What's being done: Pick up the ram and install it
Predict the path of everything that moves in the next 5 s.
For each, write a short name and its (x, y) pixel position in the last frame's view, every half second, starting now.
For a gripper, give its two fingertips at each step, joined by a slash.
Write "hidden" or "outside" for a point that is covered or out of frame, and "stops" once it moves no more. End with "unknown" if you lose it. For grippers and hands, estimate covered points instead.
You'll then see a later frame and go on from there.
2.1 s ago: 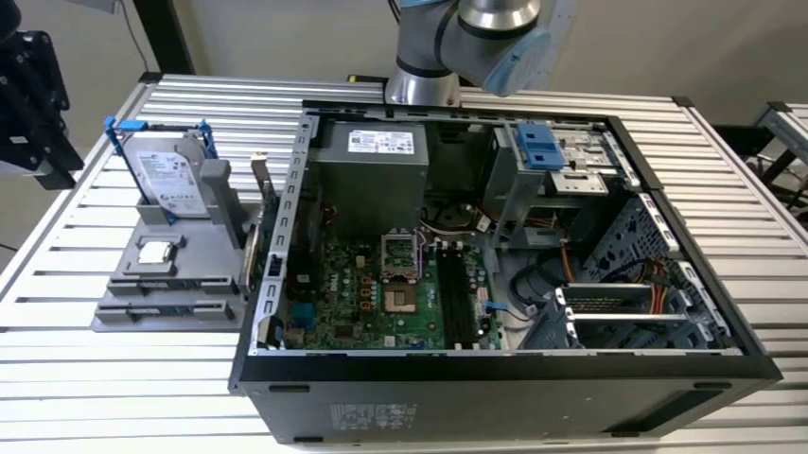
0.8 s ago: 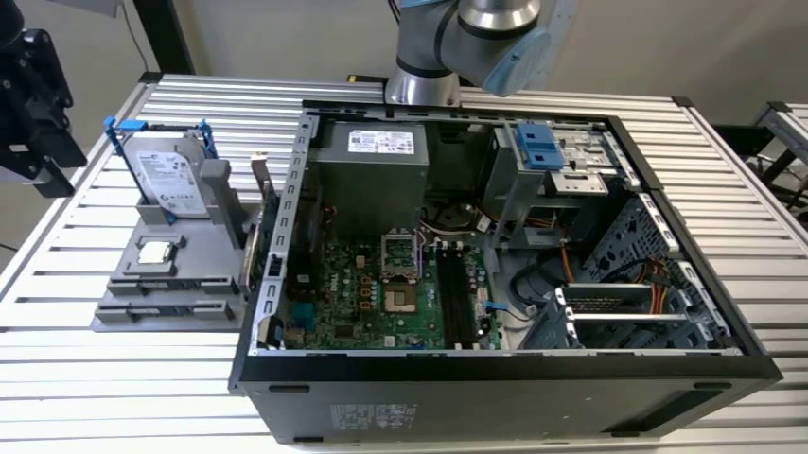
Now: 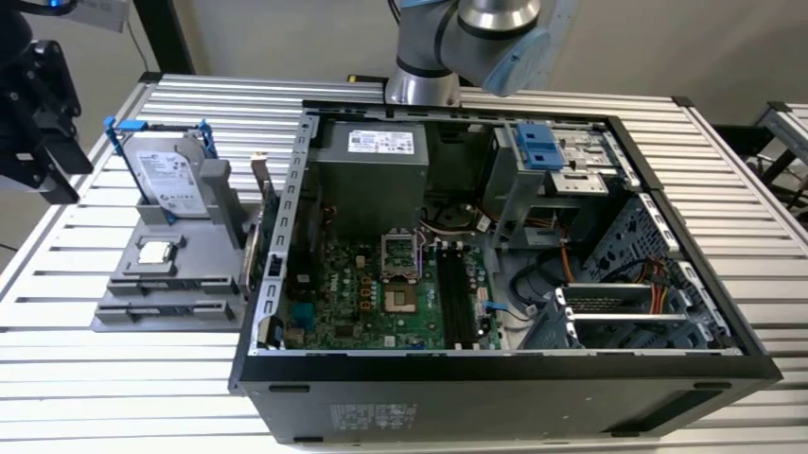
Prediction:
gripper: (84, 141)/(49, 214) (87, 146)/(53, 219) (90, 151)/(57, 224) (94, 156)/(61, 229) (97, 162)/(65, 235) (99, 169)/(68, 241) (102, 173)/(72, 246) (105, 177)/(75, 249) (107, 183)/(78, 254) (109, 189)/(81, 261) (112, 193)/(84, 265)

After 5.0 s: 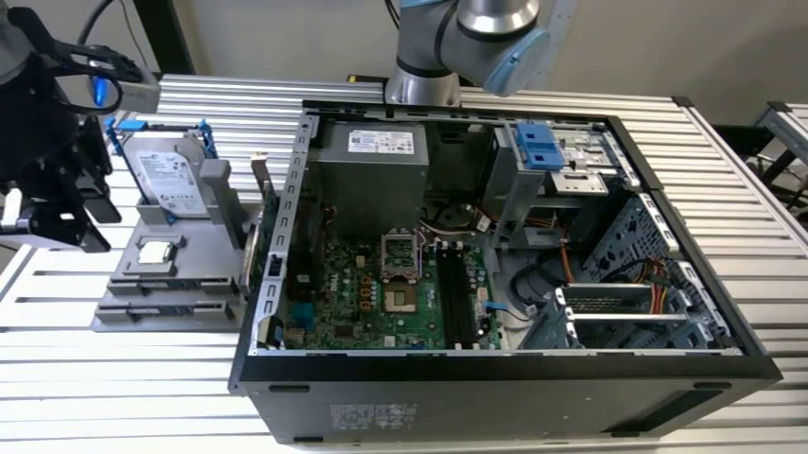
gripper: (112, 193)/(84, 265) (114, 197)/(86, 269) (116, 203)/(88, 275) (118, 210)/(90, 282) (121, 214)/(94, 287) (124, 219)/(98, 291) (128, 223)/(103, 294) (132, 227)/(108, 298) (135, 231)/(111, 302) (138, 235)/(114, 305) (140, 238)/(116, 308)

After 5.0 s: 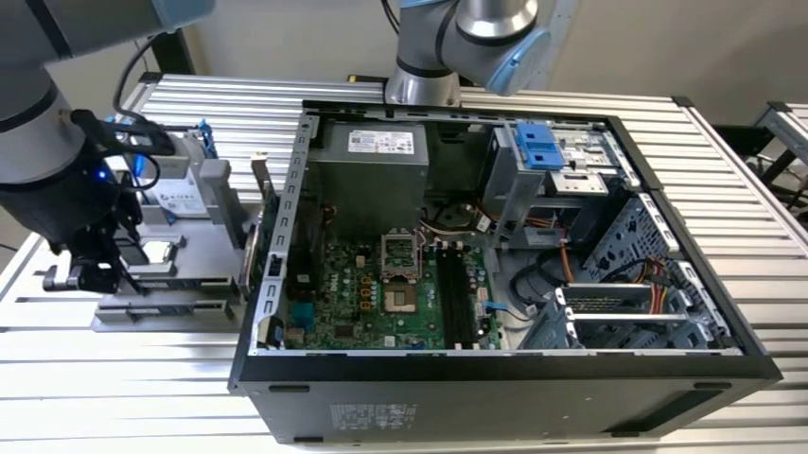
gripper: (140, 238)/(116, 308) (142, 241)/(119, 311) (144, 244)/(121, 314) (146, 248)/(124, 317) (148, 252)/(127, 320) (150, 257)/(128, 326) (152, 261)/(129, 330) (154, 263)/(131, 332) (156, 266)/(133, 334) stops

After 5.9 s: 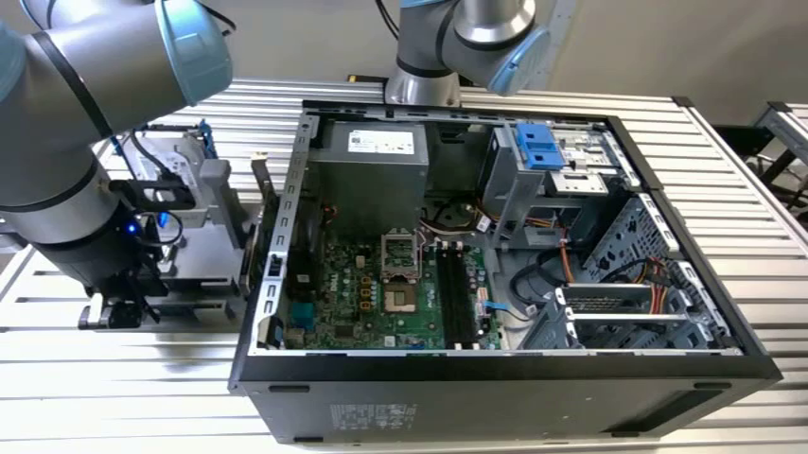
gripper: (159, 272)/(137, 339) (153, 309)/(153, 309) (153, 309)/(153, 309) (153, 309)/(153, 309) (153, 309)/(153, 309) (153, 309)/(153, 309) (153, 309)/(153, 309) (152, 307)/(152, 307) (150, 305)/(150, 305) stops

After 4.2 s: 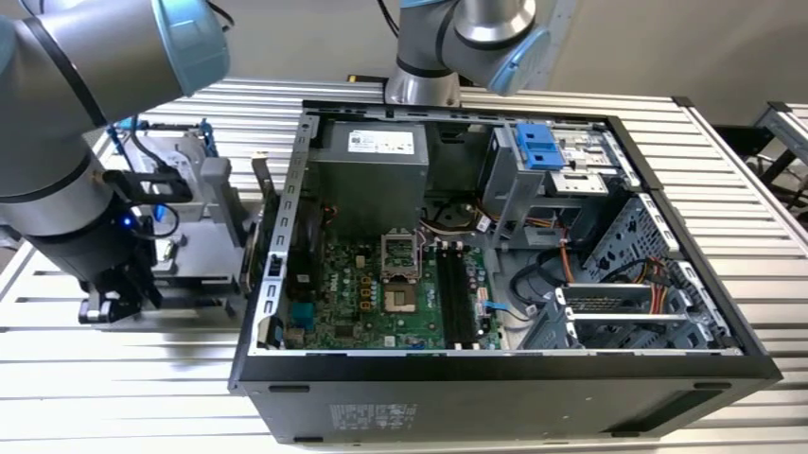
RAM stick: (160, 303) (159, 301) (157, 299) (155, 298) (154, 295) (152, 292) (150, 290) (149, 287) (146, 284) (144, 279) (141, 275)
gripper: (150, 304)/(150, 304) (148, 302)/(148, 302) (146, 300)/(146, 300) (145, 297)/(145, 297) (143, 296)/(143, 296) (142, 294)/(142, 294) (140, 290)/(140, 290) (137, 286)/(137, 286) (134, 282)/(134, 282) (132, 278)/(132, 278) (129, 275)/(129, 275)

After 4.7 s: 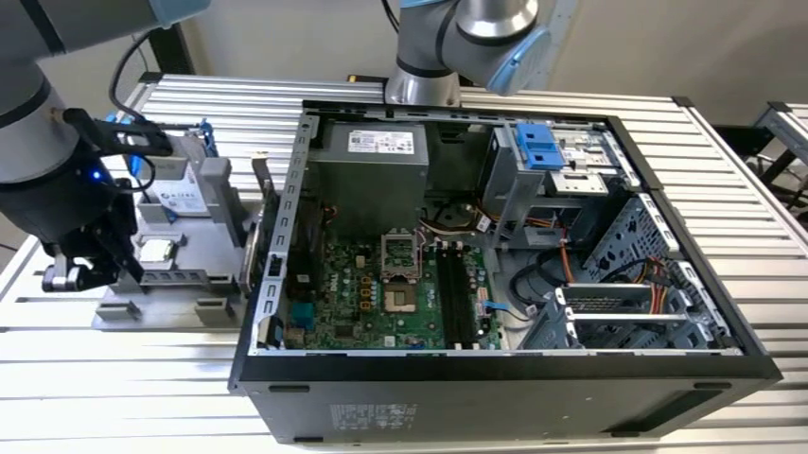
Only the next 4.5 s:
RAM stick: (143, 277) (140, 273) (138, 269) (135, 264) (132, 259) (129, 254) (125, 246) (120, 240) (115, 233) (110, 226)
gripper: (130, 277)/(130, 277) (128, 273)/(128, 273) (125, 269)/(125, 269) (122, 265)/(122, 265) (118, 260)/(118, 260) (114, 254)/(114, 254) (109, 247)/(109, 247) (104, 239)/(104, 239) (99, 232)/(99, 232) (94, 225)/(94, 225)

